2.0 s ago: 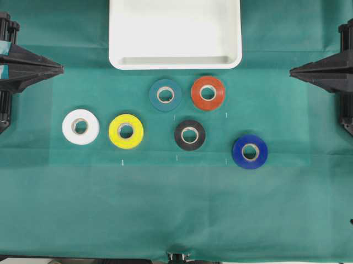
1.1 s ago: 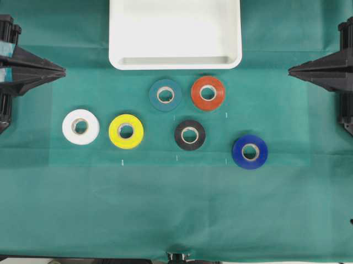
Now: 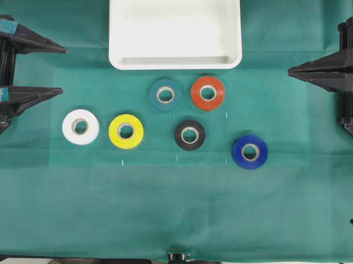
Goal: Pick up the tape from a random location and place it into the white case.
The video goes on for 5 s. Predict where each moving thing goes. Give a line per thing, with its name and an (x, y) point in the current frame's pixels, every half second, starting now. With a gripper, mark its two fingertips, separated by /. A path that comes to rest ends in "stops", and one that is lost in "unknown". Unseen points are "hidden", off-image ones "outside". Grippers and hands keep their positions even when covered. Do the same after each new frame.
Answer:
robot's left gripper: (68, 47)/(62, 98) (67, 35)/(66, 85) (91, 35)/(91, 85) (143, 30)/(145, 81) (184, 24)/(187, 75) (177, 36)/(181, 83) (164, 46)/(169, 91) (161, 46)/(166, 91) (163, 46)/(167, 91) (159, 59)/(163, 101) (160, 73)/(164, 111)
robot's right gripper: (301, 78)/(301, 74) (300, 78)/(300, 75) (297, 78)/(297, 75) (297, 78)/(297, 75) (297, 79)/(296, 75) (296, 79)/(296, 76) (295, 79)/(295, 76) (294, 80)/(294, 76) stops

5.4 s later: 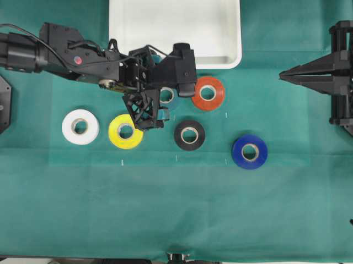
teal tape roll: (165, 95) (165, 95) (165, 95) (164, 94) (162, 93) (161, 92) (161, 92) (159, 89) (156, 81) (151, 70) (147, 65)
robot's left gripper: (163, 82)/(166, 119) (164, 89)/(167, 124) (165, 91)/(168, 126) (161, 91)/(164, 125) (160, 97)/(161, 115) (160, 102)/(160, 110) (160, 102)/(161, 110) (161, 102)/(161, 110) (160, 93)/(161, 101) (152, 78)/(153, 89) (150, 74)/(151, 85)

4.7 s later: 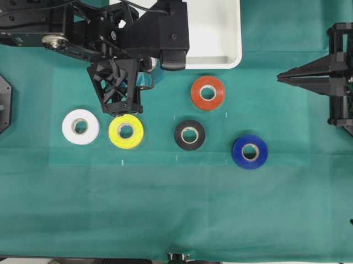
teal tape roll: (147, 65) (147, 65) (147, 67) (149, 55) (145, 12) hidden hidden hidden hidden hidden (167, 17)
robot's left gripper: (150, 75)/(150, 85) (150, 74)/(150, 85) (150, 75)/(150, 86) (151, 66)/(151, 77) (147, 20)/(148, 31) outside/(143, 3) outside/(151, 4) outside/(165, 6) outside/(166, 6) (169, 19)/(170, 28) (172, 25)/(174, 33)

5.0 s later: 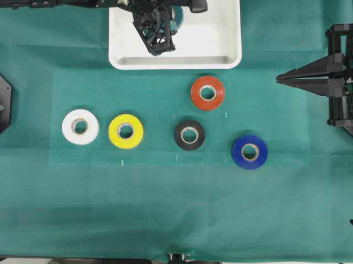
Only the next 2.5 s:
teal tape roll: (167, 17) (167, 19) (168, 21) (168, 23) (168, 25) (169, 28)
robot's left gripper: (172, 25)/(174, 33) (172, 27)/(173, 35) (172, 27)/(174, 35) (168, 15)/(175, 48) (165, 10)/(171, 45) (162, 3)/(167, 41)

